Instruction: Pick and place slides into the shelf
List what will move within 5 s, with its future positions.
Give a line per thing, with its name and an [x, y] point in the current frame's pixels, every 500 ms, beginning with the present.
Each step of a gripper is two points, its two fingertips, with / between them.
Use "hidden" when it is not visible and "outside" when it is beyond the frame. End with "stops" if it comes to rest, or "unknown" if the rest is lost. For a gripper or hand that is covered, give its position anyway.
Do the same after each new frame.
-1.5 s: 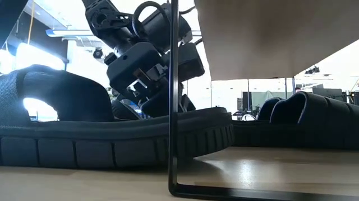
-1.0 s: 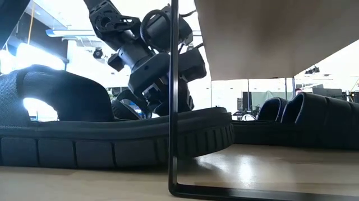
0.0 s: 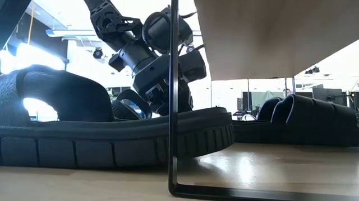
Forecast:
black robot gripper: [187, 132]/[192, 125] [184, 132]/[191, 125] [181, 132]/[190, 126] [172, 125]/[177, 120] [159, 113]/[157, 111] [144, 91]/[140, 88] [133, 88]/[128, 85] [131, 86]/[127, 84] [137, 73]/[134, 72] [139, 89]/[136, 89] [137, 100]/[133, 99]

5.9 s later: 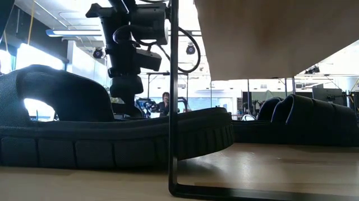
black slide sandal: [126, 118] [124, 118] [126, 115] [132, 106] [150, 58] [157, 17] hidden hidden hidden hidden hidden
black robot gripper: [132, 121]/[129, 116] [126, 125]/[123, 120] [124, 125]/[121, 121] [124, 117]/[122, 114] [143, 65]/[140, 63] [152, 22]/[149, 20] outside outside outside outside outside

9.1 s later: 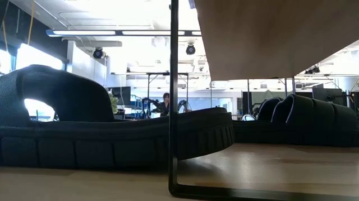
black slide sandal: hidden hidden hidden hidden [84, 2] [140, 2] hidden hidden hidden hidden hidden
black robot gripper: outside outside outside outside outside outside outside outside [233, 10]/[233, 3] [230, 10]/[230, 3] [225, 9]/[225, 2]

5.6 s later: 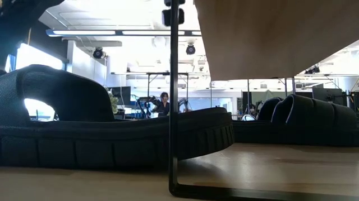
black slide sandal: hidden hidden hidden hidden hidden hidden [292, 24] [293, 29] [286, 31] [274, 34] [263, 38]
black robot gripper: [220, 8]/[220, 1] [225, 8]/[225, 1] [230, 8]/[230, 1] [233, 16]/[234, 9] [236, 24]/[237, 16] [238, 30]/[240, 22] [238, 31]/[240, 23] [236, 36]/[239, 27] [221, 46]/[228, 32] [200, 50]/[213, 36] [179, 55]/[197, 40]

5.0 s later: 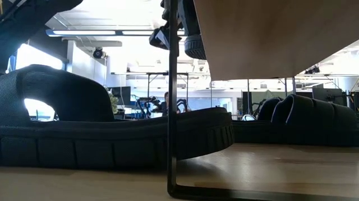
black slide sandal: hidden hidden hidden hidden hidden hidden hidden hidden [95, 97] [127, 57] [158, 17]
black robot gripper: [179, 55]/[197, 40] [169, 35]/[183, 23] [168, 15]/[173, 11] [105, 66]/[110, 63] [57, 110]/[63, 106] [65, 122]/[75, 119] [74, 133]/[85, 129] [78, 126]/[87, 124] [80, 116]/[85, 114] outside outside

